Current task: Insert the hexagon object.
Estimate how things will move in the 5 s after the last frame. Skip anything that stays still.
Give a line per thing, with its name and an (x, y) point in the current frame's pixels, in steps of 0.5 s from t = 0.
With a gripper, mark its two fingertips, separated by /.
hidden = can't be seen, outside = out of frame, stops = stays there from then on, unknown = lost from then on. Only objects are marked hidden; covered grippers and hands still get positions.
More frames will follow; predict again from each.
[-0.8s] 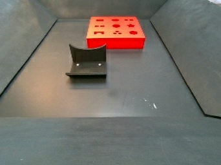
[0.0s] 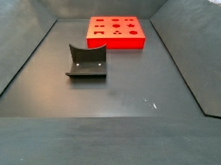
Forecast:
brown hexagonal peg: hidden hidden hidden (133, 17) (134, 18) (135, 19) (135, 21) (135, 23) (135, 26) (135, 28) (135, 31)
robot gripper: outside outside outside (129, 13)/(137, 11) (130, 14)/(138, 12) (131, 15)/(139, 13) (131, 17)/(139, 15) (131, 19)/(139, 18) (131, 21)/(139, 20) (131, 24)/(139, 23) (131, 27)/(139, 26)

